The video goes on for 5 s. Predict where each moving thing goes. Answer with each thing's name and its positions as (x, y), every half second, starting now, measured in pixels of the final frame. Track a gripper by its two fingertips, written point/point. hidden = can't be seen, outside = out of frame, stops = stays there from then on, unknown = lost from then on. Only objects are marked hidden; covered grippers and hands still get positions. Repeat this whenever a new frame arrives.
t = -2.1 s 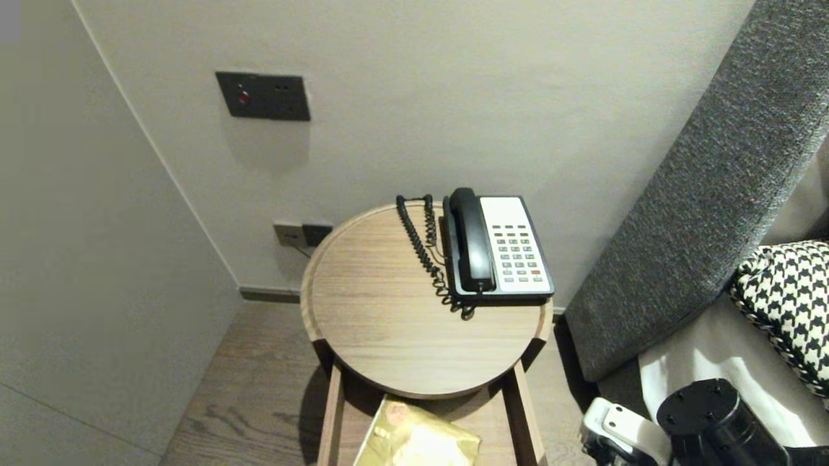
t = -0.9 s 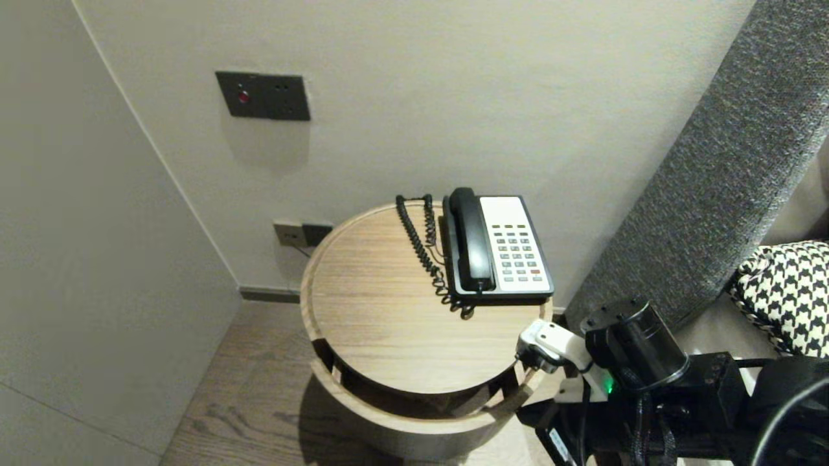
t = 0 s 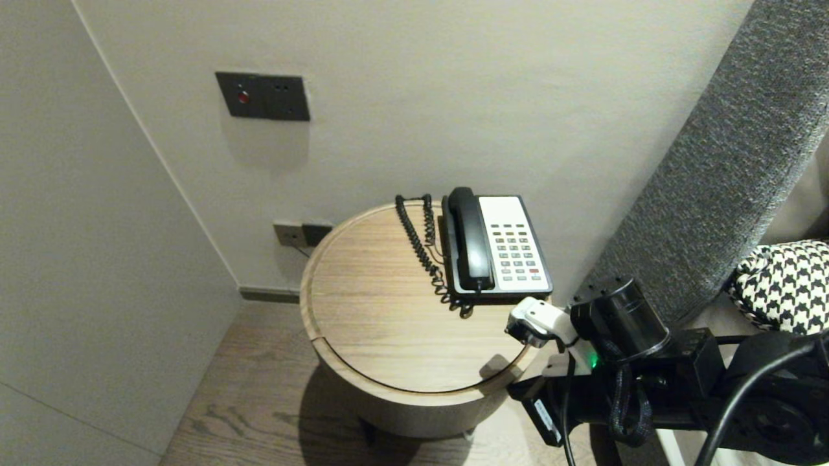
robot's right gripper: (506, 380)/(508, 379) (504, 376)/(506, 374) (522, 405)/(523, 404) (568, 437)/(570, 435) (635, 404)/(637, 403) (687, 348)/(689, 348) (725, 312)/(728, 312) (769, 397)/(772, 397) outside outside outside

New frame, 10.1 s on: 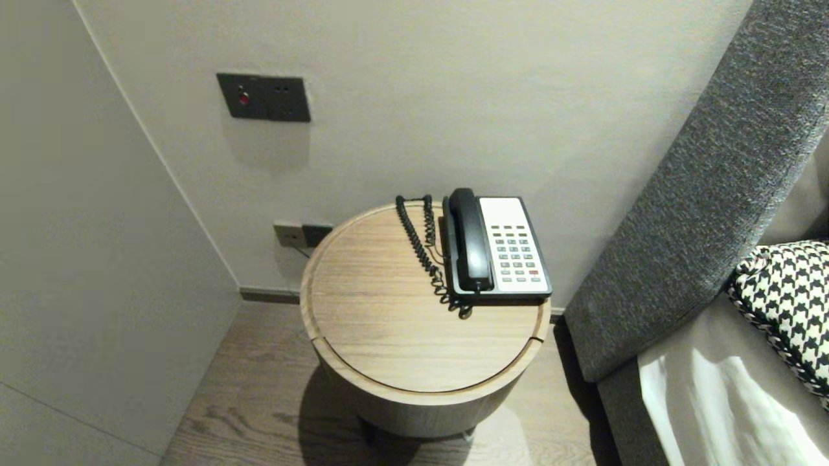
robot's left gripper: outside outside outside outside outside (66, 385)/(68, 385) (197, 376)/(199, 376) (302, 347)/(303, 347) (341, 345)/(343, 345) (346, 351)/(348, 350) (347, 364)/(348, 364)

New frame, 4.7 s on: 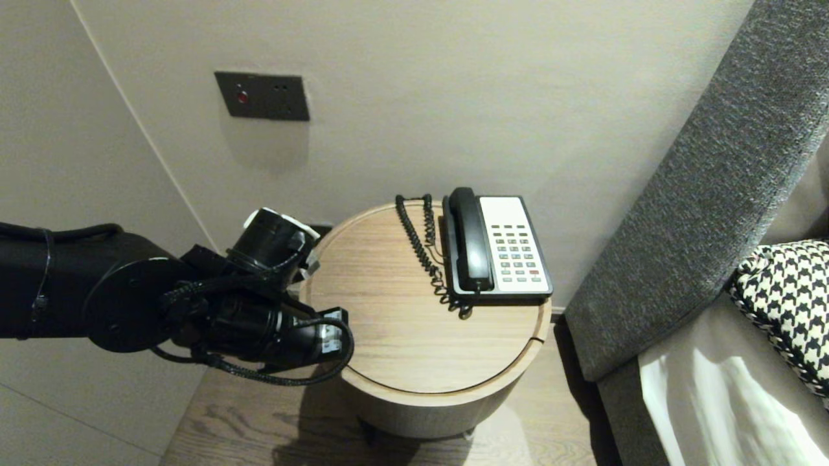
wooden nightstand drawer: (424, 374) (424, 374) (424, 374) (424, 374) (424, 377) (426, 399) (429, 434) (430, 449) stops
gold tissue pack: hidden hidden hidden hidden hidden hidden (414, 425) (415, 449) stops
robot's left gripper: (347, 355)/(348, 355) (350, 374)/(351, 374) (347, 396)/(348, 396) (353, 402)/(354, 401) (371, 371)/(372, 371) (363, 412)/(364, 412) outside outside outside outside outside

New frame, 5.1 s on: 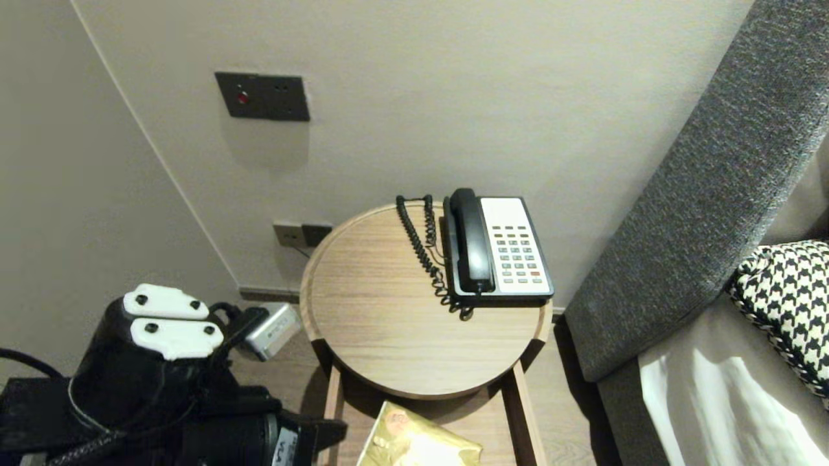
robot's left gripper: (346, 432)/(347, 433) (358, 435)/(359, 436) outside (379, 414)/outside (392, 427)/outside (408, 424)/outside (404, 443)/outside (403, 459)/outside (422, 420)/outside (426, 420)/outside (423, 432)/outside

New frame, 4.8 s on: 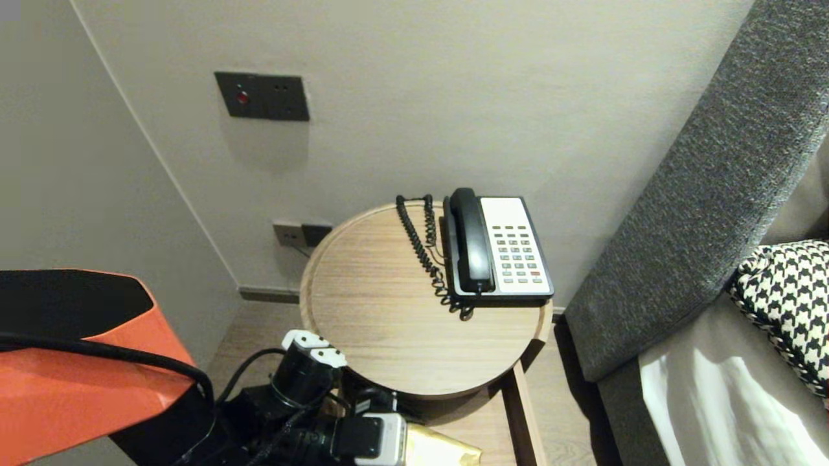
gold tissue pack: (416, 457) (413, 461) (412, 462) (411, 461) (414, 451) (416, 429) (408, 371) (371, 284) (380, 301) (391, 323) (396, 336)
robot's left gripper: (426, 426)/outside (420, 435)/outside (418, 447)/outside (417, 446)/outside (417, 432)/outside (414, 414)/outside (398, 346)/(412, 395) (350, 266)/(382, 290) (350, 281)/(389, 288) (380, 303)/(418, 312) (378, 326)/(414, 336)

